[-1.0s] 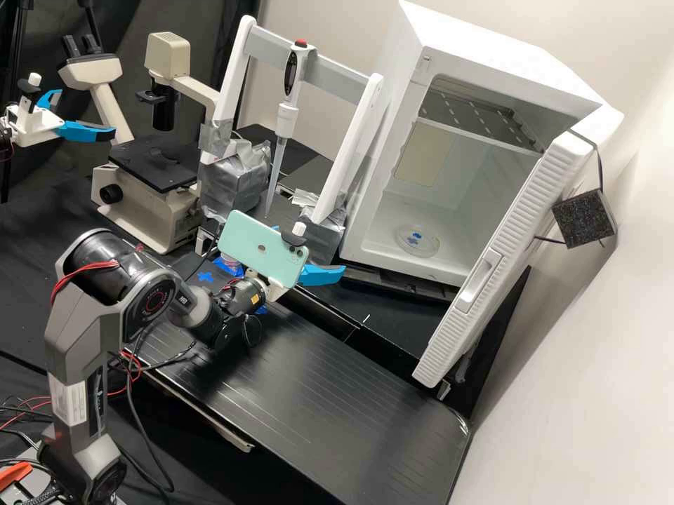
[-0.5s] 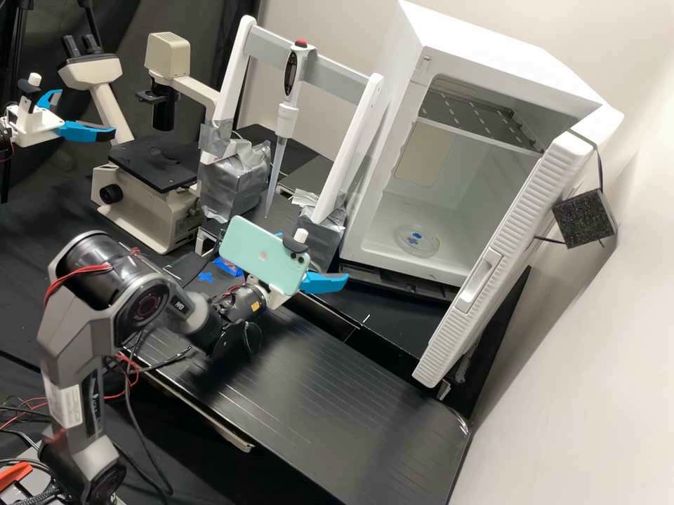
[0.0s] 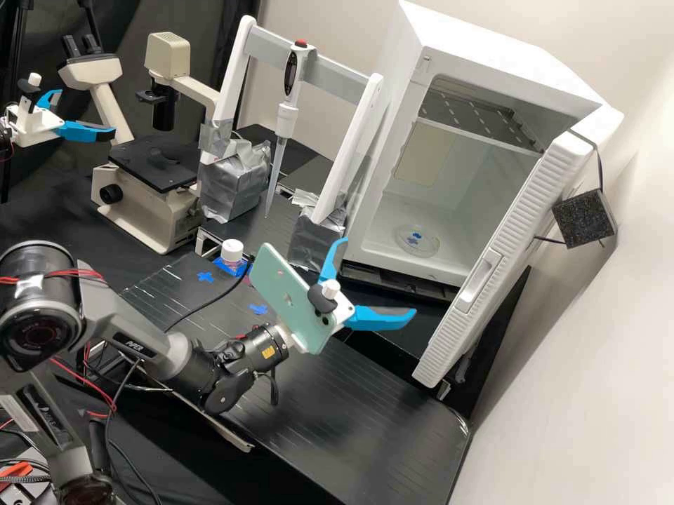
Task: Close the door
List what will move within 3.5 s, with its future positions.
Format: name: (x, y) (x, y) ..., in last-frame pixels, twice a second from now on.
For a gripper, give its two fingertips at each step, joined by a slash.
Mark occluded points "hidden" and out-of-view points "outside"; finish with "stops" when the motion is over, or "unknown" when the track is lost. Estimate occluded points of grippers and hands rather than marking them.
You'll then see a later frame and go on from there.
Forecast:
white incubator door with black foam block: (526, 238) (526, 238) (526, 238) (523, 236) (510, 228) (489, 213) (478, 201) (471, 191)
robot's right gripper: (409, 311)/(339, 237) (452, 355)/(390, 265) (475, 361)/(416, 275) (473, 354)/(414, 269) (451, 334)/(389, 252) (414, 278)/(338, 211) (386, 237)/(304, 182) (390, 216)/(307, 166)

